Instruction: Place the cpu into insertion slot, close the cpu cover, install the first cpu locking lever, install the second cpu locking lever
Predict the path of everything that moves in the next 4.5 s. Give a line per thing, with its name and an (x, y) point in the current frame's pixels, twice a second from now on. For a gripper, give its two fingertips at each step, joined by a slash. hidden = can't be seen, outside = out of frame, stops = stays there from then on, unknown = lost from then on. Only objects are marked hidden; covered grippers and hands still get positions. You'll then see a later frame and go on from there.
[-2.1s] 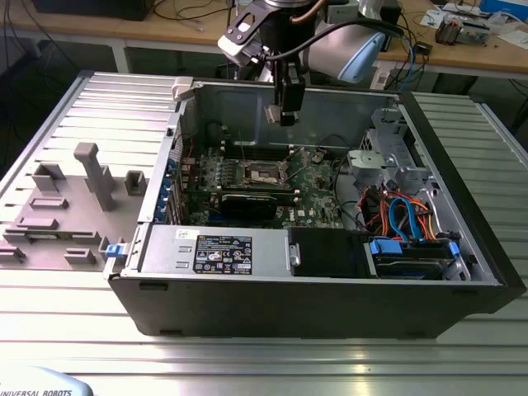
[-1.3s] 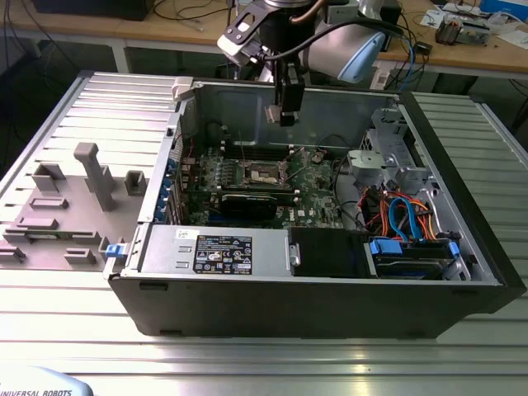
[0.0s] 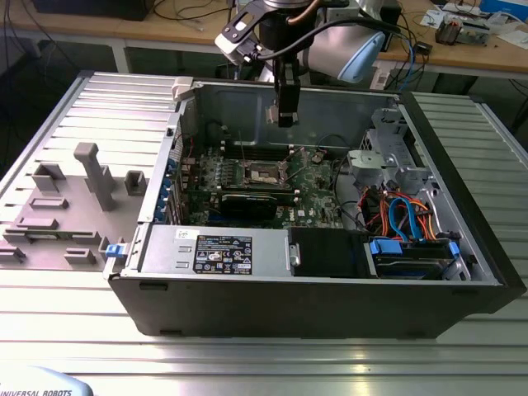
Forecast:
square silver CPU: (282, 116) (281, 117) (280, 118) (279, 121) (278, 126) (277, 131) stops
gripper: (284, 127)/(282, 110) (284, 127)/(282, 111) (282, 128)/(280, 112) (281, 133)/(279, 117) (280, 139)/(278, 122) (279, 143)/(277, 127) stops

